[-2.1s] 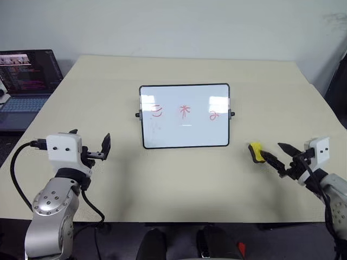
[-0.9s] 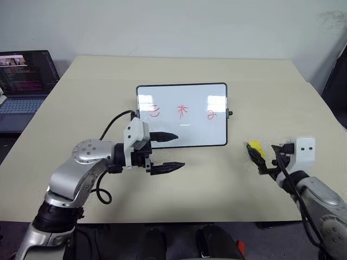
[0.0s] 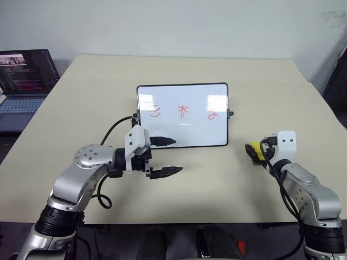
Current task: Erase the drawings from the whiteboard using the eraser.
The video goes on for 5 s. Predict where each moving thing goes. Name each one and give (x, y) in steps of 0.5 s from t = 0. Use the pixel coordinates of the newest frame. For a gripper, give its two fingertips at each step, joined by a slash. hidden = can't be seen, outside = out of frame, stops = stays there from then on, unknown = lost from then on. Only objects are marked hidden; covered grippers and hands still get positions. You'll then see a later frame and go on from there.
yellow and black eraser: (256, 152) (257, 152) (252, 151) (214, 143) (167, 117) (160, 114) hidden hidden hidden hidden hidden
left gripper: (176, 142)/(183, 168) (173, 144)/(181, 170) (161, 143)/(173, 166) (127, 136)/(146, 153) (113, 124)/(133, 140) (124, 129)/(141, 146) (124, 130)/(141, 148) (125, 131)/(142, 149) (126, 132)/(142, 150) (127, 132)/(144, 150) (131, 131)/(146, 150)
right gripper: (246, 144)/(267, 141) (248, 145)/(263, 143) (242, 146)/(253, 142) (202, 144)/(210, 135) (159, 121)/(164, 110) (156, 118)/(160, 108) (153, 119)/(156, 108) (150, 119)/(152, 108) (150, 119)/(151, 108) (152, 118)/(153, 107) (157, 116)/(158, 106)

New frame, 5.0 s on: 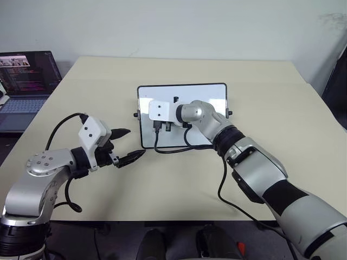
yellow and black eraser: hidden hidden hidden hidden hidden hidden (184, 121) (198, 126) (194, 108) (184, 123) (186, 115)
left gripper: (131, 131)/(146, 150) (131, 132)/(146, 151) (131, 132)/(146, 152) (131, 133)/(146, 152) (132, 135)/(147, 153) (134, 133)/(149, 152) (136, 132)/(151, 151) (139, 127)/(153, 147) (142, 121)/(156, 140) (143, 125)/(157, 144) (144, 125)/(158, 144)
right gripper: (157, 116)/(158, 106) (158, 118)/(158, 107) (157, 125)/(156, 114) (155, 127)/(154, 115) (156, 128)/(155, 116) (163, 126)/(165, 114) (170, 124)/(175, 113) (188, 127)/(195, 117) (185, 109)/(192, 99) (177, 126)/(184, 116) (180, 118)/(186, 109)

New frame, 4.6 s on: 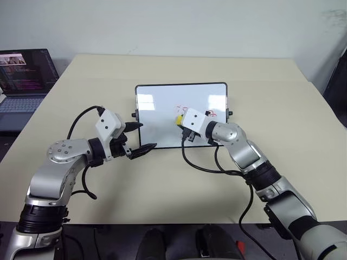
yellow and black eraser: (185, 122) (186, 113) (187, 113) (188, 118) (184, 115) (180, 105) (183, 108) (184, 115) (199, 125) (217, 135) (219, 131)
left gripper: (143, 125)/(157, 144) (144, 125)/(158, 145) (145, 126)/(158, 145) (145, 126)/(158, 146) (145, 127)/(158, 146) (144, 128)/(158, 147) (144, 128)/(158, 148) (145, 127)/(158, 147) (152, 125)/(165, 146) (163, 122)/(173, 145) (166, 122)/(175, 144)
right gripper: (178, 125)/(184, 116) (180, 116)/(187, 107) (181, 116)/(188, 107) (182, 121)/(188, 112) (177, 119)/(183, 109) (175, 108)/(180, 99) (178, 111)/(184, 102) (178, 118)/(183, 108) (190, 128)/(197, 118) (207, 137)/(215, 127) (210, 132)/(219, 123)

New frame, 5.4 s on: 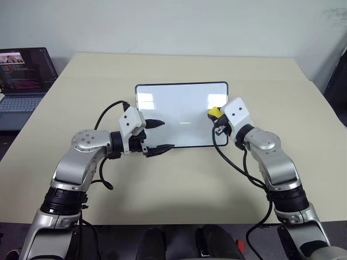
yellow and black eraser: (217, 114) (222, 110) (220, 112) (220, 109) (217, 111) (219, 111) (214, 115) (211, 117) (219, 119) (223, 123) (244, 146)
left gripper: (165, 123)/(175, 145) (166, 122)/(176, 145) (166, 122)/(176, 145) (166, 122)/(176, 145) (166, 123)/(177, 145) (166, 124)/(176, 146) (167, 125)/(176, 147) (167, 125)/(176, 147) (167, 127)/(177, 149) (175, 129)/(183, 152) (196, 136)/(198, 163)
right gripper: (208, 115)/(217, 107) (214, 110)/(223, 103) (212, 112)/(221, 105) (212, 110)/(221, 102) (210, 112)/(218, 104) (211, 112)/(220, 104) (207, 117)/(214, 109) (203, 119)/(211, 110) (210, 120)/(219, 112) (215, 123)/(224, 116) (236, 143)/(248, 140)

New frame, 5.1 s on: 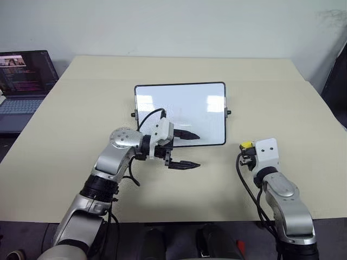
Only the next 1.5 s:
left gripper: (200, 138)/(201, 165) (206, 138)/(206, 164) (190, 132)/(197, 154) (165, 125)/(183, 141)
right gripper: (241, 147)/(253, 145) (241, 146)/(257, 143) (236, 147)/(258, 142) (231, 149)/(257, 141)

